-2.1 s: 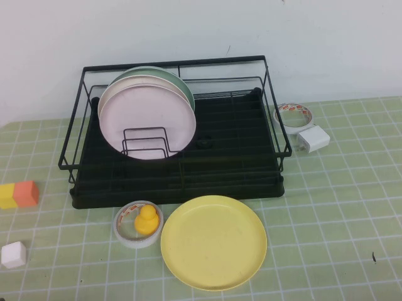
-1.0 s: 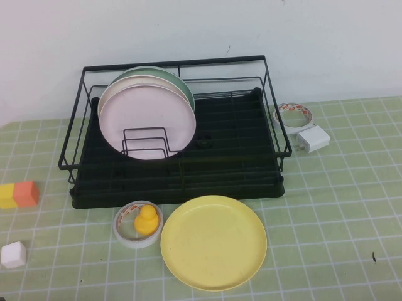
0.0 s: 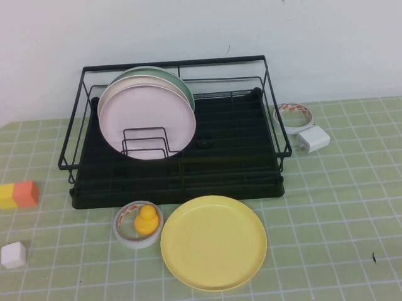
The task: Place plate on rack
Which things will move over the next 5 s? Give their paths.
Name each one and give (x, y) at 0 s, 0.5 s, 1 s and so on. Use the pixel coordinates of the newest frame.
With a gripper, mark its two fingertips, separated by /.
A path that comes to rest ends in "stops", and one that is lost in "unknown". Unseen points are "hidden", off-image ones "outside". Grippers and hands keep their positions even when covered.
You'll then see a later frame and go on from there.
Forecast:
yellow plate: (214, 243) (214, 243) (214, 243) (214, 243) (213, 243) (209, 247) (198, 259) (150, 256) (138, 246) (114, 183) (126, 123)
robot's left gripper: outside outside (23, 256)/(23, 256) (45, 263)/(45, 263) (47, 259)/(47, 259) (47, 259)/(47, 259) (69, 248)/(69, 248) (93, 240)/(116, 226) (108, 223)/(115, 225) (86, 155)/(94, 164) (112, 88)/(117, 98)
robot's right gripper: outside outside outside (303, 247)/(303, 247) (260, 237)/(274, 233) (246, 245)/(257, 244) (251, 233)/(251, 233) (208, 214)/(209, 214) (187, 196)/(189, 193) (211, 130)/(218, 115) (305, 239)/(306, 239)

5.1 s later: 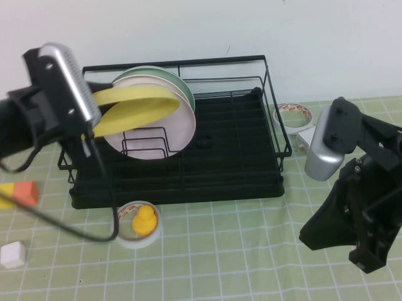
yellow plate: (130, 112) (146, 119) (144, 133) stops
robot's left gripper: (121, 77)/(126, 86) (149, 88)/(152, 96) (149, 86)/(160, 114) (128, 39)/(133, 44) (49, 65)/(50, 65) outside outside outside outside outside outside
robot's right gripper: (306, 241)/(306, 240) (315, 238)/(315, 237) (320, 248)/(320, 247) (401, 241)/(401, 240) outside outside outside stops

